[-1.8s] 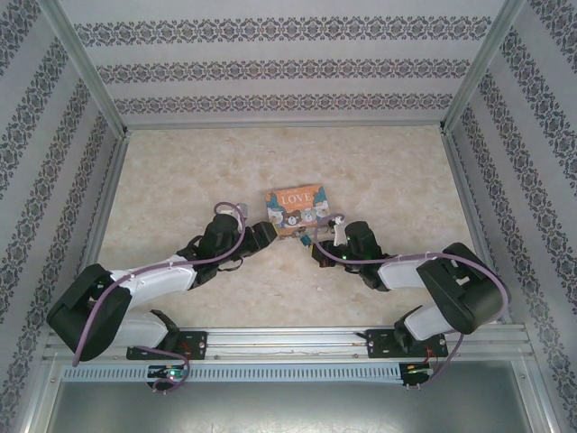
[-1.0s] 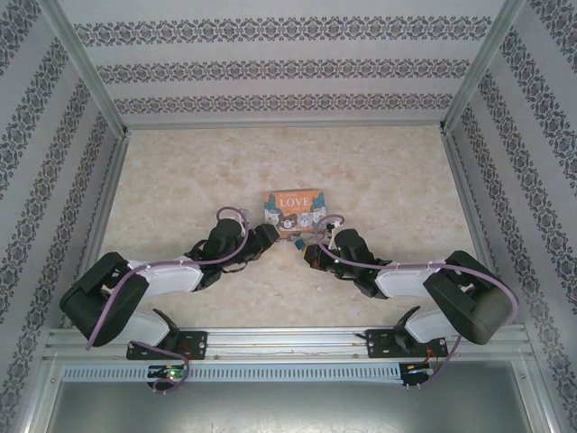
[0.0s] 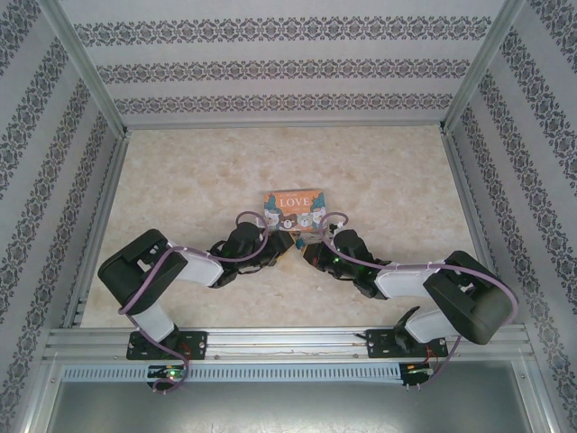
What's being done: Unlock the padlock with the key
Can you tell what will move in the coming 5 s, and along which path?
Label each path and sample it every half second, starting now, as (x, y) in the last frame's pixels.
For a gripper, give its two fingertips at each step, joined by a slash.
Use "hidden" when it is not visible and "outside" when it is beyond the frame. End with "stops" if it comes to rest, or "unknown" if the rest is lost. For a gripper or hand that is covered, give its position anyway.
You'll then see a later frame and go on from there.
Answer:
robot's left gripper: (287, 249)/(294, 241) (292, 247)/(298, 240) (296, 244)/(300, 239) (298, 240)/(300, 238) stops
robot's right gripper: (303, 252)/(304, 252) (302, 252)/(302, 252) (300, 251)/(300, 251) (298, 248)/(298, 248) (309, 245)/(314, 250) (313, 250)/(324, 245) (305, 259)/(315, 242) (306, 260)/(311, 247) (303, 255)/(306, 245) (298, 248)/(300, 242) (297, 246)/(299, 241)

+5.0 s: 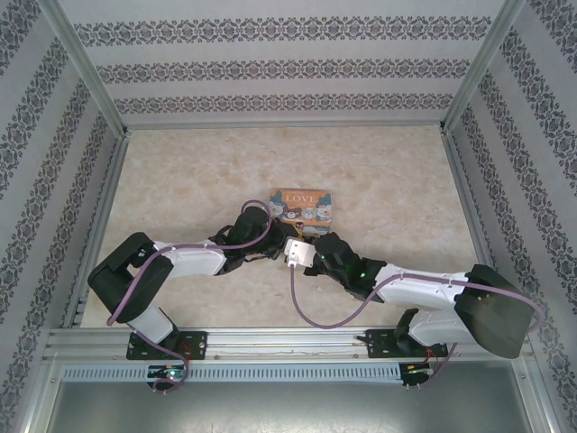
small blue padlock: (298, 235) (298, 234) (295, 231) (295, 233) (299, 237) (309, 238) stops
small silver key: hidden hidden hidden hidden (305, 244) (317, 243) (316, 253) (312, 253) stops
robot's left gripper: (298, 236)/(299, 235) (297, 236)/(298, 234) (295, 233)/(296, 231) (293, 231)/(294, 229) (291, 238)/(297, 231) (273, 224)/(283, 217) (258, 218)/(273, 211) (245, 215)/(262, 207) (248, 218)/(266, 211) (266, 215)/(282, 209) (270, 220)/(279, 216)
robot's right gripper: (298, 246)/(299, 241) (298, 243)/(298, 242) (296, 239)/(297, 239) (295, 237)/(295, 237) (305, 243)/(305, 243) (319, 241)/(319, 241) (319, 255)/(319, 255) (317, 254)/(320, 255) (313, 243)/(328, 248) (311, 234)/(328, 240) (308, 222)/(324, 227)

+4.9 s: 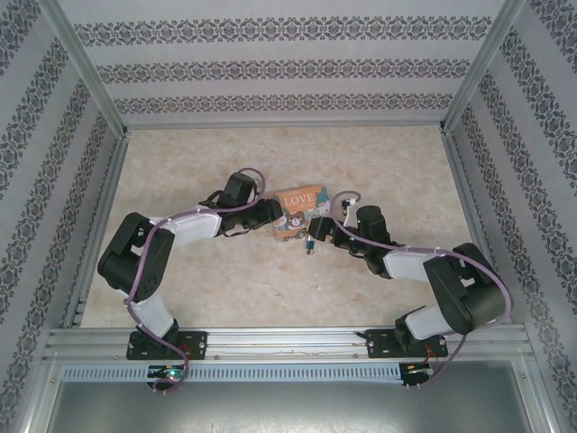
orange LOVE tin box: (301, 213) (295, 212) (294, 212) (294, 212) (294, 212) (293, 211) (293, 211) (293, 211) (295, 212) (291, 214) (288, 217)
robot's left gripper: (271, 219)/(281, 214) (267, 226)/(276, 221) (265, 227)/(275, 222) (270, 211)/(276, 208) (285, 214)/(289, 212) (286, 216)/(290, 215) (286, 216)/(290, 215) (286, 217)/(290, 215) (286, 217)/(290, 216) (290, 223)/(293, 222) (289, 229)/(292, 227)
robot's right gripper: (309, 224)/(325, 230) (304, 216)/(320, 220) (308, 214)/(324, 218) (311, 221)/(322, 224) (307, 230)/(316, 232) (302, 230)/(309, 231) (302, 231)/(308, 232) (306, 232)/(307, 232) (309, 233)/(309, 233) (314, 230)/(314, 230) (312, 227)/(312, 227)

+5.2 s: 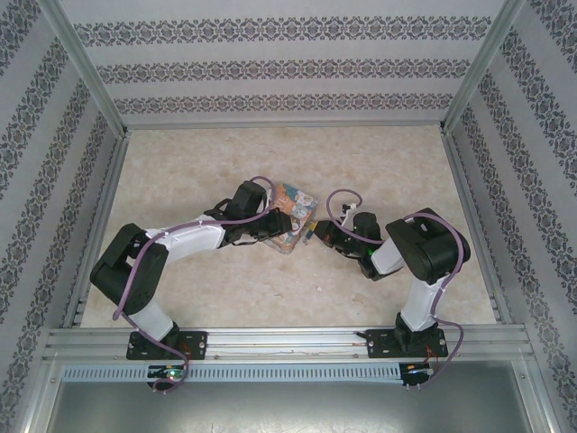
orange LOVE tin box: (287, 217) (281, 216) (276, 215) (271, 214) stops
small blue padlock: (309, 233) (317, 234) (325, 235) (333, 238) (339, 249) (338, 261) (335, 269) (334, 276) (329, 282) (323, 286) (320, 287)
small silver key: (305, 242) (313, 243) (322, 245) (330, 249) (337, 260) (337, 271) (335, 280) (334, 287) (330, 292) (324, 296) (321, 298)
robot's left gripper: (288, 229)/(292, 228) (285, 230)/(288, 228) (267, 221)/(270, 219) (261, 213)/(269, 209) (229, 189)/(244, 186) (196, 195)/(219, 197) (198, 211)/(225, 221) (202, 225)/(230, 239) stops
robot's right gripper: (313, 226)/(313, 226) (320, 217)/(320, 217) (327, 219)/(327, 220) (335, 231)/(335, 231) (341, 239)/(341, 239) (340, 253)/(340, 253) (336, 262)/(336, 262) (335, 269)/(335, 269) (329, 275)/(329, 275) (323, 279)/(323, 279) (318, 280)/(318, 280)

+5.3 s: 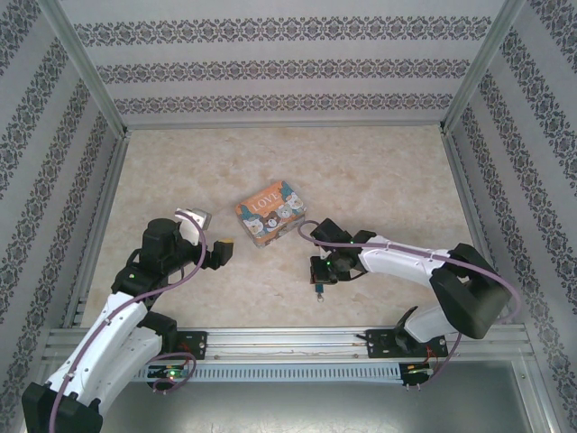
robot's left gripper: (203, 228)/(230, 242) (203, 229)/(231, 242) (202, 228)/(230, 242) (202, 228)/(230, 242) (201, 229)/(229, 242) (199, 228)/(228, 241) (193, 227)/(223, 238) (173, 219)/(207, 222) (173, 215)/(205, 217) (174, 205)/(205, 207) (171, 199)/(202, 200)
robot's right gripper: (316, 280)/(316, 280) (316, 281)/(316, 281) (313, 280)/(317, 280) (321, 265)/(329, 265) (341, 236)/(356, 236) (361, 216)/(389, 216) (370, 209)/(401, 209) (376, 196)/(407, 197) stops

